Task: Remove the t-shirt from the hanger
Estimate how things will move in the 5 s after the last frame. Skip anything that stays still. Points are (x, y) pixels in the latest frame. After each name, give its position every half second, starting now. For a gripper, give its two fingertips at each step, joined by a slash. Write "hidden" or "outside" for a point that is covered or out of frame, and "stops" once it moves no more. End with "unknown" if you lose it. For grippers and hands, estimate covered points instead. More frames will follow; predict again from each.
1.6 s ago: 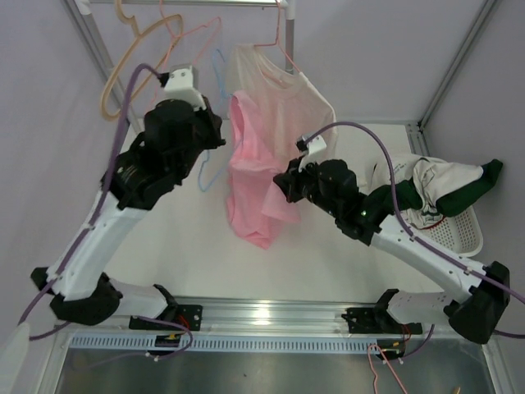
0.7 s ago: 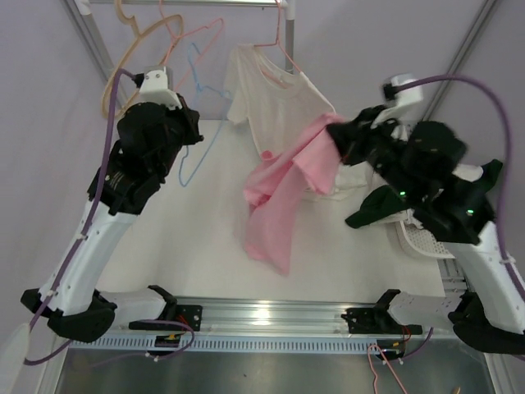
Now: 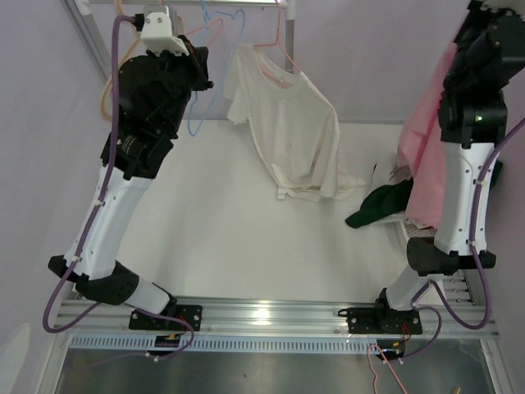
pink t-shirt: (431, 146) (435, 170) (440, 191) (444, 194) stops
blue wire hanger: (213, 66) (214, 56) (214, 48) (213, 54) (215, 61) hidden (215, 62) (215, 62) (217, 63) (216, 61) (213, 60)
cream t-shirt: (288, 125) (288, 125) (288, 125) (288, 125) (288, 125) (289, 126) (293, 134) (296, 145) (298, 144) (296, 136) (296, 142)
robot's left gripper: (205, 48)/(205, 48) (216, 50)/(216, 50) (209, 34)/(209, 34) (205, 41)/(208, 41) (200, 44)/(209, 43) (232, 29)/(255, 26) (263, 53)/(283, 53) (261, 50)/(282, 49) (264, 63)/(281, 63) (265, 62)/(283, 61) (259, 58)/(278, 55)
robot's right gripper: (498, 3)/(498, 3) (504, 122)/(504, 122) (441, 144)/(466, 166) (400, 109)/(431, 124) (397, 109)/(428, 122) (390, 109)/(421, 121) (331, 107)/(357, 108) (306, 120)/(330, 112) (315, 121)/(341, 115) (347, 96)/(377, 94) (318, 110)/(344, 107)

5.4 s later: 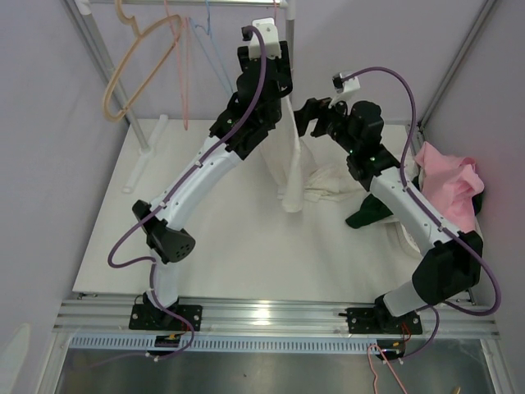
cream t-shirt: (294, 153) (290, 159) (288, 163) (286, 162) (284, 159) (276, 187) (281, 205) (277, 207) (277, 208) (281, 207) (277, 198)
pink wire hanger: (277, 62) (275, 65) (273, 65) (270, 63) (262, 61) (258, 88) (261, 128) (264, 132) (260, 138) (249, 136) (252, 144)
robot's left gripper: (259, 59)/(279, 56) (267, 65)/(284, 63) (265, 65)/(278, 64) (267, 59)/(267, 59) (264, 51)/(264, 51) (243, 53)/(243, 53) (262, 109)/(262, 109) (265, 112)/(265, 112) (260, 119)/(260, 119) (244, 105)/(244, 105) (254, 124)/(254, 124)
robot's right gripper: (287, 114)/(311, 107) (275, 129)/(298, 121) (276, 129)/(299, 120) (277, 133)/(299, 125) (288, 141)/(314, 132) (297, 150)/(324, 138) (294, 202)/(315, 180) (262, 217)/(282, 196) (273, 206)/(273, 206) (291, 238)/(291, 238) (300, 204)/(300, 204)

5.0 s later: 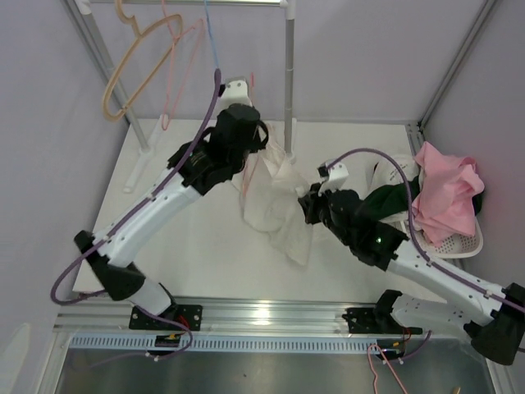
pink t-shirt: (445, 194) (445, 194) (445, 194) (442, 201) (437, 215) (433, 227) (428, 228) (424, 222) stops
cream t-shirt: (277, 197) (294, 182) (373, 120) (410, 137) (415, 162) (422, 171) (419, 172) (414, 171) stops
pink wire hanger: (252, 144) (218, 163) (241, 157) (249, 131) (247, 103) (242, 77) (240, 67) (240, 57) (239, 60) (241, 64) (243, 62)
white laundry basket: (435, 217) (435, 217) (435, 217) (435, 217) (435, 217) (435, 217) (432, 214) (427, 207) stops
robot's left gripper: (254, 130)/(254, 130) (212, 148)/(212, 148) (243, 149)/(243, 149) (252, 123)/(252, 123) (231, 76)/(231, 76) (239, 69)/(239, 69) (237, 50)/(237, 50) (240, 47)/(240, 47) (238, 50)/(238, 50) (239, 60)/(244, 60) (183, 76)/(218, 77)
robot's right gripper: (300, 198)/(300, 198) (306, 144)/(306, 144) (427, 8)/(427, 8) outside (441, 164)/(441, 164) (440, 231)/(440, 231) (425, 214)/(436, 229) (447, 155)/(466, 177) (419, 137)/(446, 157) (401, 133)/(431, 151) (372, 128)/(404, 141)

